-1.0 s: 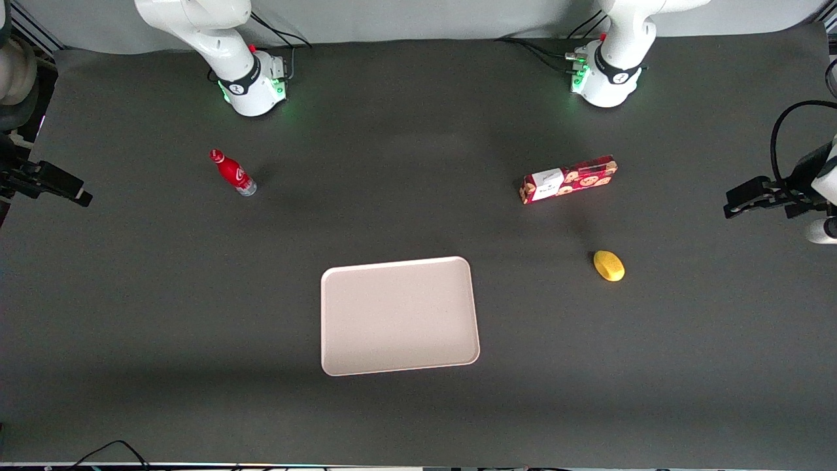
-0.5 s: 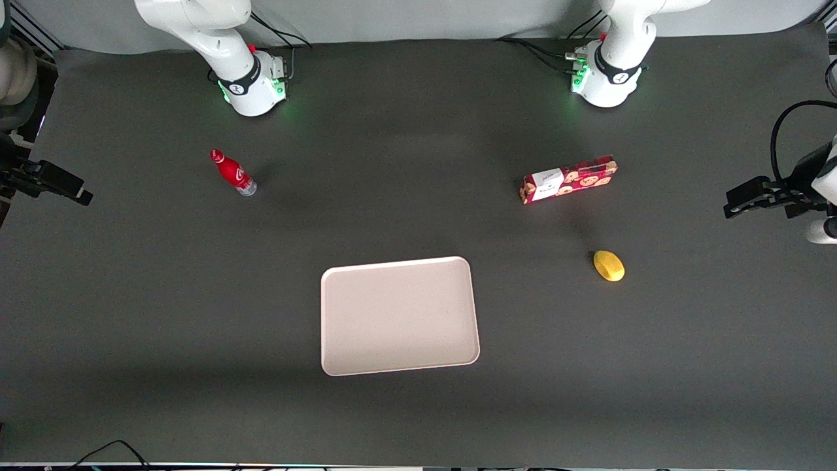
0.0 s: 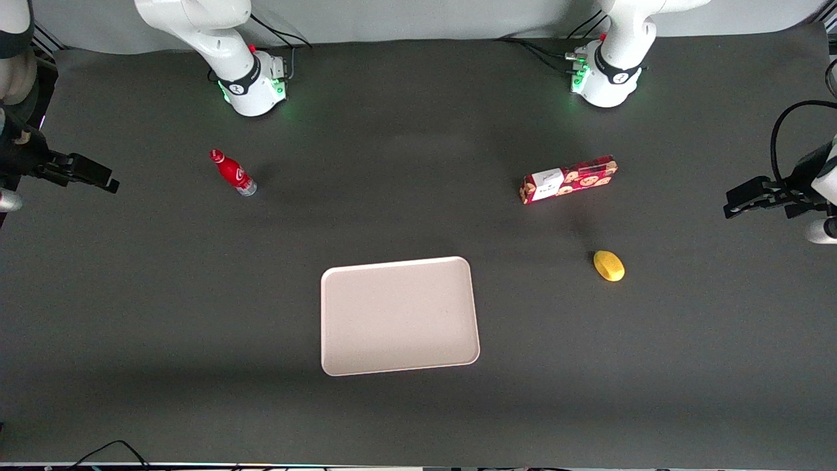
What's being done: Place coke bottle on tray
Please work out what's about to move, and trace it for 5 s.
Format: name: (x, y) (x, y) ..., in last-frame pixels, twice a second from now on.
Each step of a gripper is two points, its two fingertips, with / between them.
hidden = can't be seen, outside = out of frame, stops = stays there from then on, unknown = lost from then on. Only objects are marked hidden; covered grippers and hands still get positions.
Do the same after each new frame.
gripper: (72, 183)/(117, 188) (149, 168)/(188, 171) (182, 171)/(217, 174) (192, 165)/(225, 168) (198, 166)/(230, 170) (198, 164)/(230, 169) (200, 160)/(230, 167) (206, 161)/(234, 167) (217, 164)/(229, 166) (219, 160)/(231, 162) (202, 156)/(215, 158)

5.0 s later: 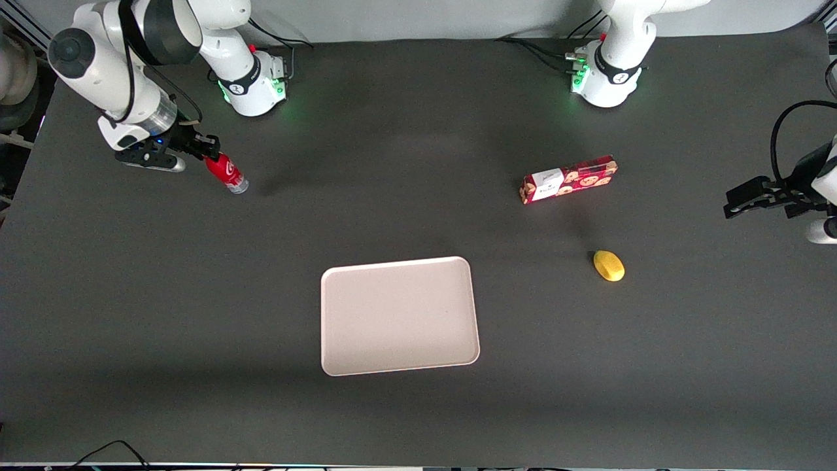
red coke bottle: (225, 171) (193, 159) (192, 176) (262, 243) (310, 289) (329, 310) (335, 318) stops
gripper: (204, 157)/(217, 159) (160, 139)/(176, 140) (157, 153)/(174, 153) (241, 220)/(258, 219) (289, 284)/(305, 284) (312, 308)/(326, 307) (315, 313)/(330, 313) (301, 314)/(339, 312) (278, 314)/(320, 312) (174, 242)/(222, 242) (110, 214)/(153, 218)

